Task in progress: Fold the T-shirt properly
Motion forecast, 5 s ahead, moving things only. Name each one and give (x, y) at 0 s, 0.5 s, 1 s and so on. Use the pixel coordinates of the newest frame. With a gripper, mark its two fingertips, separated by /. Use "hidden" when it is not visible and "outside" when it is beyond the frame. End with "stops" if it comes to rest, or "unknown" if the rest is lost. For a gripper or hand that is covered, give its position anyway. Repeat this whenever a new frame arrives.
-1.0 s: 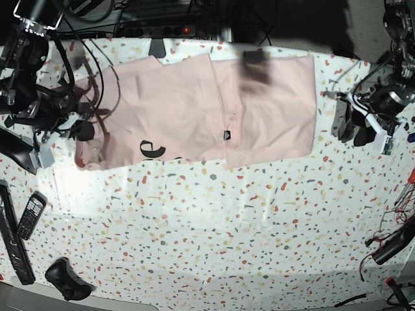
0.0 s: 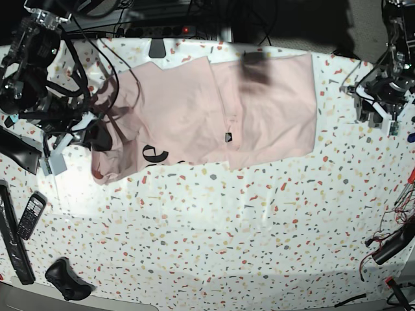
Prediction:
pink T-shirt with black lettering: (207, 113) (224, 113) (247, 113) (258, 111) (259, 111) (260, 109) (260, 109) (260, 109) (258, 119) (263, 130) (267, 133)
robot's left gripper: (371, 130)/(359, 128) (372, 153)/(359, 150) (372, 151)/(359, 148) (372, 150)/(358, 147) (372, 150)/(358, 147) (369, 152)/(356, 149) (345, 156)/(335, 152) (320, 100)/(320, 100) (294, 95)/(293, 94) (312, 134)/(311, 134) (322, 133)/(322, 133)
robot's right gripper: (101, 157)/(100, 158) (123, 168)/(122, 169) (236, 157)/(234, 158) (294, 146)/(293, 148) (316, 147)/(306, 156) (320, 146)/(308, 162) (241, 187)/(232, 195) (215, 181)/(214, 181) (199, 162)/(199, 163) (199, 159)/(198, 159) (198, 194)/(198, 194)

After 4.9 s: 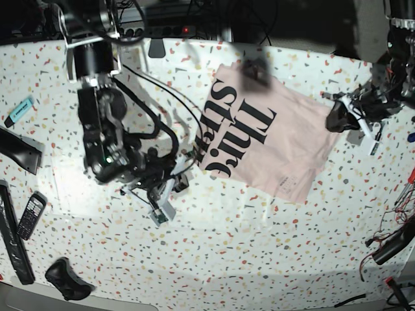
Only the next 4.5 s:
pink T-shirt with black lettering: (267, 133) (267, 133) (274, 127) (272, 121) stops
robot's left gripper: (327, 137)/(327, 137) (330, 117)/(330, 117) (329, 139)/(329, 139) (322, 150)/(322, 150) (350, 135)/(349, 134) (370, 62)/(369, 62) (365, 8)/(365, 8) outside outside (298, 4)/(296, 4)
robot's right gripper: (192, 191)/(191, 192) (214, 176)/(213, 177) (220, 138)/(220, 138) (228, 108)/(227, 108) (169, 129)/(168, 129) (130, 71)/(129, 71) (131, 5)/(131, 5) outside (126, 11)/(126, 11) (133, 8)/(133, 8)

